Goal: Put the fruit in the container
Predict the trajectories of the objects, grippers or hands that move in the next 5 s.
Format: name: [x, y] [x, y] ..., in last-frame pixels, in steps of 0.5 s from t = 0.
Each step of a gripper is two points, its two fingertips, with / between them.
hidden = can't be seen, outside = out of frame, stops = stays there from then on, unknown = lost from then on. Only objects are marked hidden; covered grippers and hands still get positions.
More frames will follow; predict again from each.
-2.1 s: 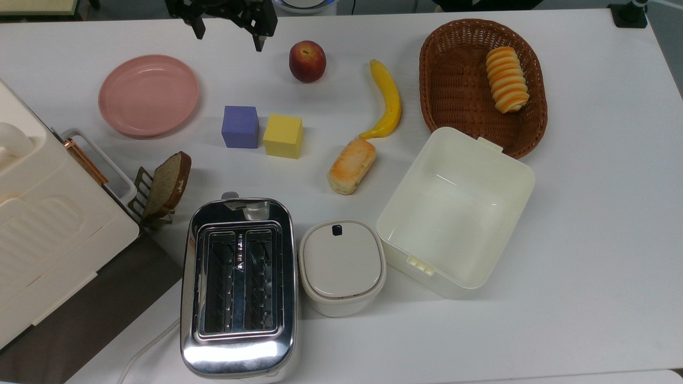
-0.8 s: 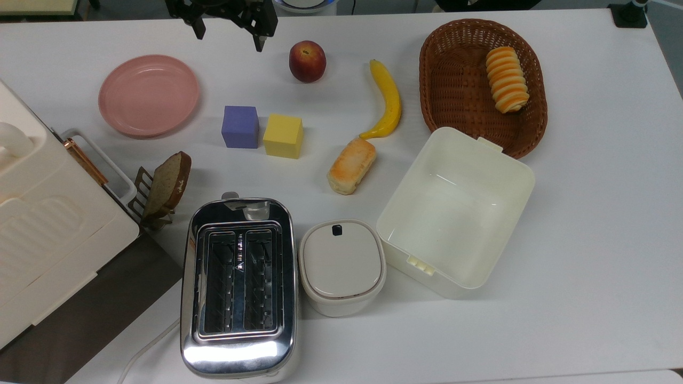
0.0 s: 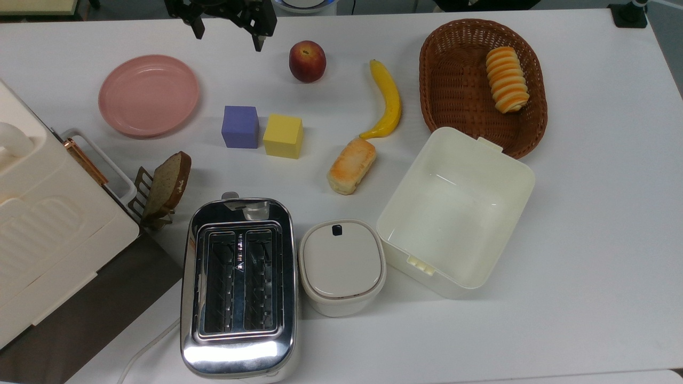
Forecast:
red apple: [307, 61] [307, 61] [307, 61] [307, 61] [307, 61] [310, 60] [310, 56] [315, 42] [354, 100] [414, 148] [444, 160]
gripper: [203, 34]/[257, 46] [203, 35]/[257, 46] [223, 31]/[276, 37] [248, 38]/[298, 41] [278, 52]/[323, 51] [294, 67]/[335, 64] [296, 66]/[330, 64] [293, 44]/[334, 44] [326, 98]/[372, 104] [391, 155]/[434, 168] [420, 156]/[463, 171]

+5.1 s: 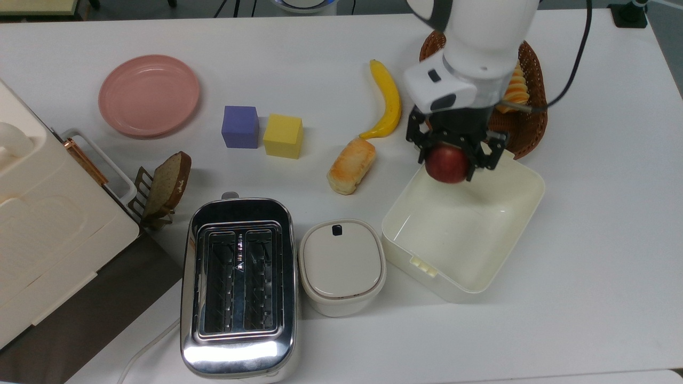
red apple: [448, 161] [449, 184] [439, 196] [437, 204] stops
cream plastic container: [462, 215] [460, 213] [451, 206] stops
gripper: [424, 161]/[467, 177] [428, 183]/[467, 200] [416, 194]/[452, 211] [418, 187]/[463, 207] [357, 107]/[408, 132] [226, 25]/[282, 39] [210, 10]/[268, 20] [210, 25]/[268, 37] [212, 41]/[269, 53] [208, 31]/[265, 42] [211, 28]/[268, 38]

